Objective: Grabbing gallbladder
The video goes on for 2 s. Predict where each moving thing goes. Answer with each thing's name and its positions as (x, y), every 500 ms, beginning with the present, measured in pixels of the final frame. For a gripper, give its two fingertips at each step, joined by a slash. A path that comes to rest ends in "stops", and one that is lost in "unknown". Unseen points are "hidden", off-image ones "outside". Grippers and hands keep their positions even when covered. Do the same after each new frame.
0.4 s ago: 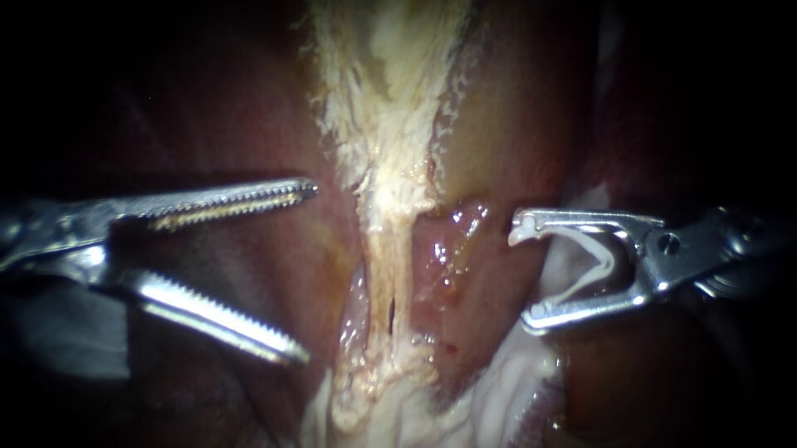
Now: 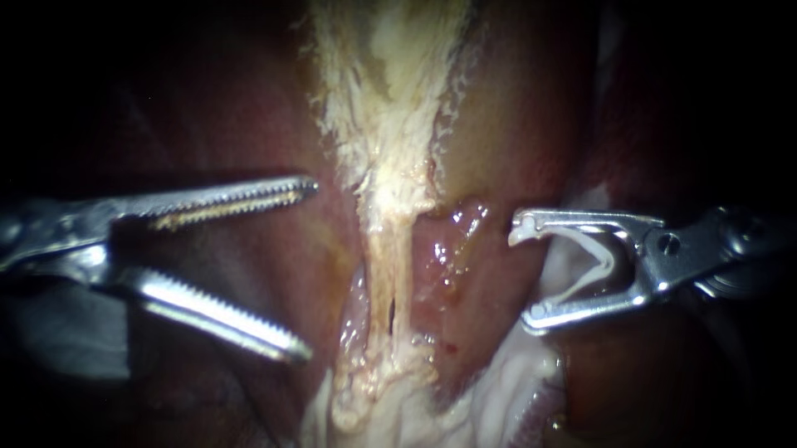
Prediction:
left gripper: (315, 185)/(309, 355) (369, 167)/(406, 294) (355, 141)/(401, 246) (354, 151)/(378, 208) (354, 161)/(355, 171)

